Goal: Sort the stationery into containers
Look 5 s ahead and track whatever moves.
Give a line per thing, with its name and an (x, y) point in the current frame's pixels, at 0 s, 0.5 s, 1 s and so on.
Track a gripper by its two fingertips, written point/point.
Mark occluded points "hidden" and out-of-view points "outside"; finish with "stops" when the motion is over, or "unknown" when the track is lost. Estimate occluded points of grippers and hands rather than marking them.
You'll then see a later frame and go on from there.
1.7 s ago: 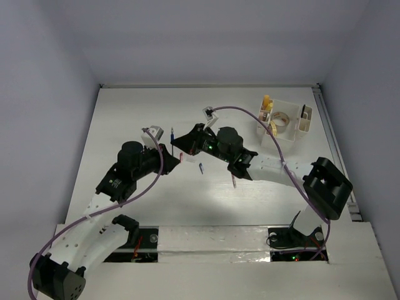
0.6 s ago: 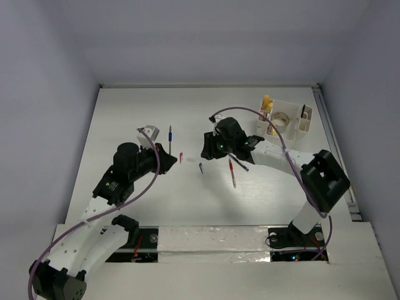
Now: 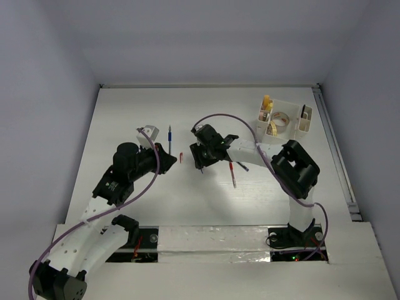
blue pen cap: (201, 168) (202, 168) (196, 149) (188, 125) (171, 123) (168, 122) (172, 119) (173, 121) (173, 124) (173, 129) (173, 130)
robot's right gripper: (196, 167)/(204, 163) (199, 167)/(203, 164) (205, 165)/(205, 165) (193, 120)/(193, 120) (170, 119)/(170, 119) (170, 117)/(170, 117) (174, 114)/(174, 114) (175, 115)/(175, 115) (175, 118)/(175, 118) (173, 125)/(173, 125) (174, 129)/(174, 129)

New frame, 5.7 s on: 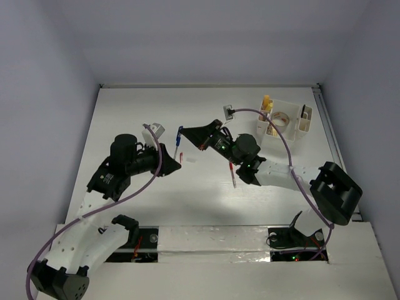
blue pen: (177, 149) (178, 152) (183, 154) (226, 134) (269, 111) hidden hidden hidden hidden (310, 119) (310, 119)
blue pen cap: (179, 133) (181, 136) (185, 138) (230, 119) (277, 98) hidden hidden hidden hidden (314, 111) (314, 111)
robot's left gripper: (179, 163)/(180, 163) (180, 165)/(180, 166) (181, 158)/(183, 160) (172, 150)/(186, 161) (167, 152)/(183, 164) (167, 154)/(183, 168) (166, 154)/(182, 167) (165, 154)/(182, 166) (165, 153)/(182, 166) (163, 151)/(181, 161) (160, 149)/(179, 156)
robot's right gripper: (180, 133)/(180, 133) (182, 136)/(182, 136) (184, 138)/(184, 138) (213, 112)/(213, 112) (309, 93)/(309, 93) (329, 92)/(329, 92) (323, 96)/(323, 96) (315, 108)/(318, 109) (303, 100)/(313, 104) (236, 145)/(237, 144) (229, 166)/(236, 164)

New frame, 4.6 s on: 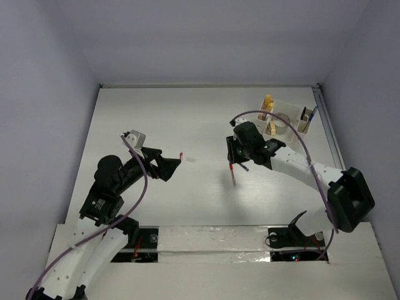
red pen: (233, 173) (233, 173) (232, 172) (198, 151) (173, 140) (166, 144) (162, 146) (154, 144) stops
robot's left gripper: (162, 150)/(180, 159) (160, 149)/(178, 156) (160, 149)/(179, 156) (164, 151)/(181, 158) (164, 150)/(177, 154) (166, 151)/(171, 152) (167, 152)/(168, 152) (158, 148)/(159, 148) stops
robot's right gripper: (229, 157)/(235, 155) (229, 169)/(235, 167) (229, 169)/(229, 169) (190, 133)/(190, 133) (170, 136)/(170, 136) (164, 142)/(164, 142) (162, 145)/(164, 143) (181, 138)/(184, 137) (178, 142)/(184, 140) (175, 154)/(184, 150) (177, 155)/(183, 153)

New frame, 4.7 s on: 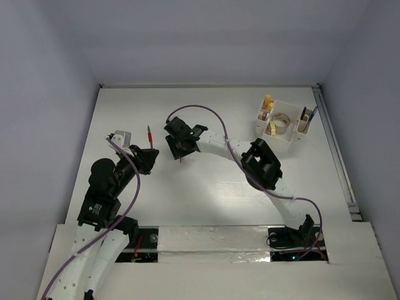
red pen: (151, 146) (152, 146) (152, 146) (157, 147) (172, 152) stops
red pen cap: (181, 157) (181, 157) (179, 157) (179, 150) (180, 124) (173, 122) (173, 127) stops
robot's left gripper: (156, 149)/(157, 150) (157, 150)/(158, 150) (157, 150)/(158, 150) (161, 150)/(162, 151) (177, 158)/(178, 158) stops
robot's right gripper: (176, 156)/(184, 152) (179, 154)/(182, 153) (180, 153)/(180, 153) (176, 143)/(176, 143) (182, 114)/(182, 114) (176, 113)/(176, 113) (175, 118)/(175, 118) (172, 121)/(172, 121) (172, 120)/(172, 120) stops

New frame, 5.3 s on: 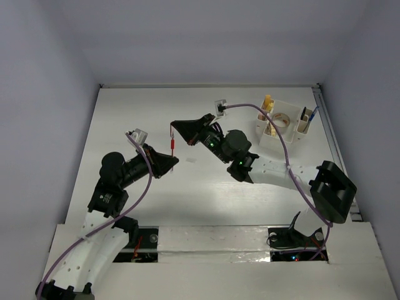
red pen cap: (171, 129) (172, 130) (173, 126) (173, 127) (172, 129) (172, 129) (171, 126) (172, 128) (171, 133) (172, 137) (174, 139)
robot's right gripper: (173, 122)/(173, 122) (174, 121)/(174, 121) (176, 117)/(176, 117) (175, 119)/(175, 119) (173, 121)/(173, 121) (173, 123)/(173, 123) (172, 117)/(172, 117) (173, 121)/(173, 121) (173, 122)/(173, 122) (175, 131)/(175, 131) (174, 134)/(174, 134)

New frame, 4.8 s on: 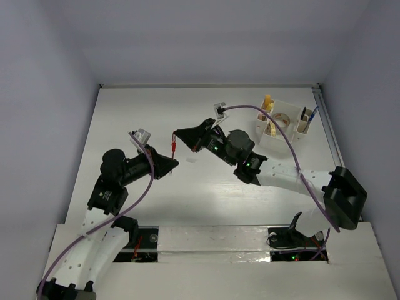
red pen: (173, 154) (172, 155) (172, 156) (171, 156) (165, 143) (168, 142) (175, 151) (177, 152) (202, 135) (233, 113) hidden
red pen cap: (174, 139) (173, 140) (173, 141) (171, 141) (163, 128) (166, 128) (174, 136) (177, 137) (205, 121) (239, 102) hidden
robot's left gripper: (176, 160)/(177, 160) (174, 163)/(175, 163) (175, 161)/(176, 162) (175, 163)/(176, 164) (169, 136)/(170, 137) (173, 150)/(174, 151) (182, 160)/(183, 161) (183, 159)/(183, 160) (183, 158)/(183, 159) (175, 155)/(186, 168) (175, 159)/(187, 173)
robot's right gripper: (174, 133)/(174, 133) (174, 136)/(174, 136) (174, 136)/(174, 136) (172, 140)/(172, 140) (181, 198)/(181, 198) (196, 163)/(201, 155) (182, 148)/(185, 136) (176, 147)/(177, 139) (174, 144)/(174, 144) (218, 104)/(218, 104) (301, 101)/(301, 101)

